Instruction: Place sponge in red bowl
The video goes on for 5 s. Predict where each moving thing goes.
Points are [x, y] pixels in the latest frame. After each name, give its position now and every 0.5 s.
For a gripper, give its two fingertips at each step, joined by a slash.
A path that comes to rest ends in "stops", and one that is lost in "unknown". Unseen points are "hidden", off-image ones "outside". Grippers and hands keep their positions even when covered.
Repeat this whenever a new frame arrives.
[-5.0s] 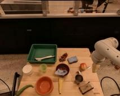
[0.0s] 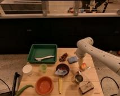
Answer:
robot's right gripper: [80, 64]/[74, 54] [79, 64]/[75, 54] [79, 64]/[75, 54] [79, 65]/[75, 54] [79, 65]/[75, 55] [77, 64]/[73, 54] [75, 64]/[71, 54] [75, 64]/[71, 54] [75, 64]/[71, 55] [74, 62]/[72, 58] [74, 60]/[74, 60]

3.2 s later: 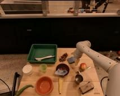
blue sponge: [73, 60] [72, 60] [72, 60] [73, 61] [73, 61] [72, 62] [70, 63] [69, 64] [68, 65] [66, 66] [65, 67]
robot's right gripper: [75, 64]/[71, 54] [75, 64]/[71, 54] [75, 63]/[71, 56] [74, 61]/[73, 59] [75, 60]/[74, 59] [75, 59]/[75, 58] [75, 58]/[75, 57] [75, 57]/[74, 57] [76, 58]/[76, 57] [76, 59]/[75, 58] [74, 60]/[74, 59]

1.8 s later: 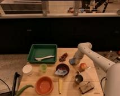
blue sponge: [73, 61] [72, 62] [71, 63] [70, 64] [68, 65] [67, 66] [66, 67] [64, 68] [63, 69] [62, 70] [60, 71]
robot's right gripper: [74, 60]/[74, 60] [75, 59]/[75, 59] [75, 58]/[75, 58] [75, 58]/[75, 57] [75, 58]/[75, 57] [76, 58]/[75, 57] [75, 59]/[74, 58] [73, 61]/[72, 60] [69, 64]/[69, 63] [65, 66]/[64, 65] [62, 69]/[61, 68]

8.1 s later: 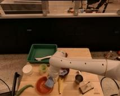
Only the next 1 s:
blue sponge: [50, 82] [47, 84] [46, 85]
robot's right gripper: [51, 80]/[50, 79] [48, 82]/[47, 81] [46, 82]/[45, 82]

